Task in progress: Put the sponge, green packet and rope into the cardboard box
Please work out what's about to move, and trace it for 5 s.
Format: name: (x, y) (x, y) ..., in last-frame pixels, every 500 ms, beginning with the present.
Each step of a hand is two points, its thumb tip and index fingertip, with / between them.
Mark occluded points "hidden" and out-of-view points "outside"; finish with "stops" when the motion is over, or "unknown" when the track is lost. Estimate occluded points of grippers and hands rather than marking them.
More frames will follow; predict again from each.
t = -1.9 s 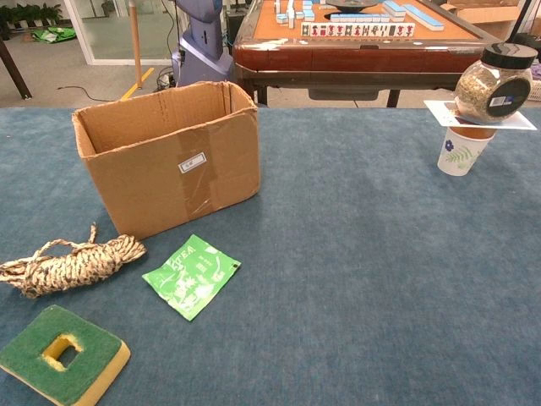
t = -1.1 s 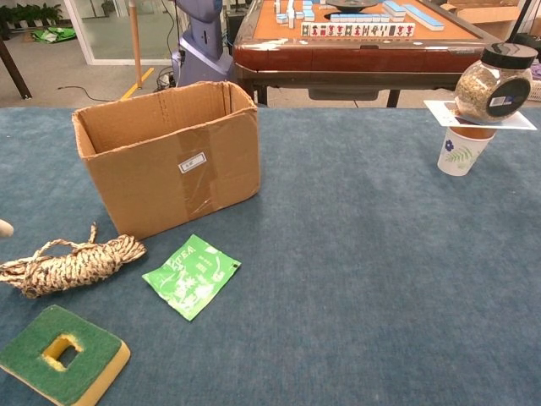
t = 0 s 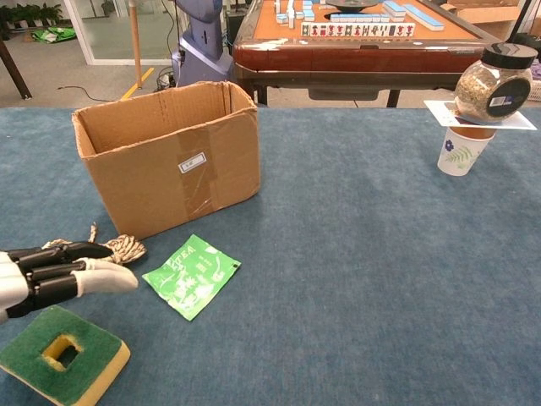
green and yellow sponge: (64, 357) (64, 357) (64, 357) (61, 359) (57, 348) (41, 187) (127, 83) (181, 94) (218, 106) stops
white five-fingered robot hand: (0, 403)/(137, 284) (24, 404)/(135, 302) (19, 404)/(126, 314) (39, 394)/(107, 333) (41, 372)/(105, 318) (22, 213)/(69, 151) (125, 101)/(154, 39) (168, 106)/(198, 29) (191, 121)/(228, 29) (178, 178)/(236, 81) (167, 264)/(242, 187)

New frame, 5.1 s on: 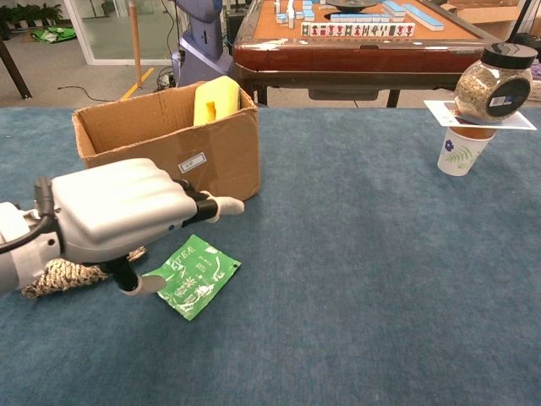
green tea packet: (191, 277) (191, 277) (191, 277) (191, 277) (191, 277) (189, 273) (187, 277) (189, 275) (198, 267) (201, 264) (204, 263)
white five-fingered robot hand: (165, 282)/(243, 208) (170, 281)/(246, 224) (151, 290)/(232, 239) (134, 292)/(215, 243) (138, 303)/(211, 257) (148, 300)/(206, 263) (161, 298)/(192, 273) (165, 299)/(182, 278) (181, 294)/(183, 278) (188, 287)/(186, 276) (193, 280)/(205, 267)

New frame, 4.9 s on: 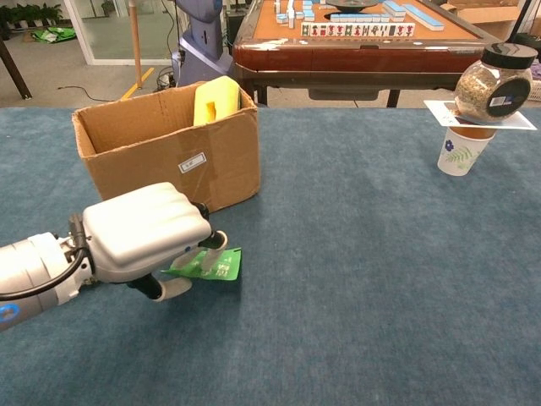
green tea packet: (203, 262) (210, 265) (203, 198) (194, 112) (192, 67) (189, 123) (156, 154) stops
white five-fingered robot hand: (191, 283)/(205, 268) (202, 269)/(208, 261) (186, 190)/(194, 183) (172, 91)/(181, 83) (171, 52)/(182, 18) (160, 121)/(180, 30) (74, 149)/(105, 50) (13, 212)/(63, 113) (0, 254)/(35, 178) (34, 269)/(67, 207) (55, 287)/(85, 234)

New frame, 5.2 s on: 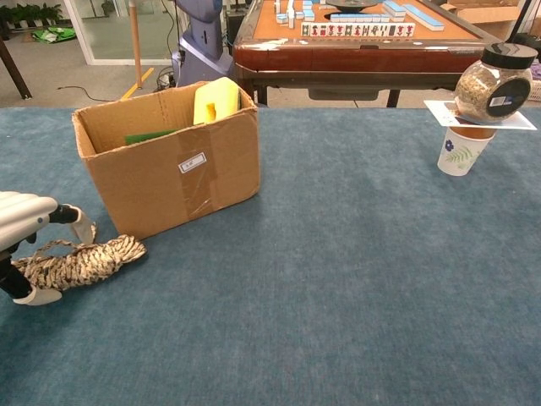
coiled beige rope: (70, 266) (68, 265) (55, 252) (20, 186) (17, 107) (84, 47) (137, 13) (147, 39) (161, 101) (147, 134) (150, 139)
white five-fingered robot hand: (61, 295)/(89, 244) (62, 290)/(79, 251) (52, 271)/(59, 240) (18, 214)/(20, 171) (10, 133)/(9, 87) (88, 64)/(88, 29) (159, 23)/(161, 0) (167, 50)/(169, 26) (166, 113)/(176, 74) (128, 131)/(156, 71) (68, 144)/(103, 72)

